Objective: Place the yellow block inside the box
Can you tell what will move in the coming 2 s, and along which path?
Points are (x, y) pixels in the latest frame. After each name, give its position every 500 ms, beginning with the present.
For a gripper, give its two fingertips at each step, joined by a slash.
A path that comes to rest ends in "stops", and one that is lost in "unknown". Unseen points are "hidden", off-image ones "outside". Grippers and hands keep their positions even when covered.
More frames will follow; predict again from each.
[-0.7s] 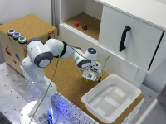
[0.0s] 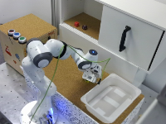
yellow block: (87, 80) hidden hidden hidden (109, 87)
gripper: (92, 78)/(88, 76) (93, 74)/(90, 73) (102, 69)/(99, 67) (109, 79)/(106, 77) (114, 88)/(111, 86)

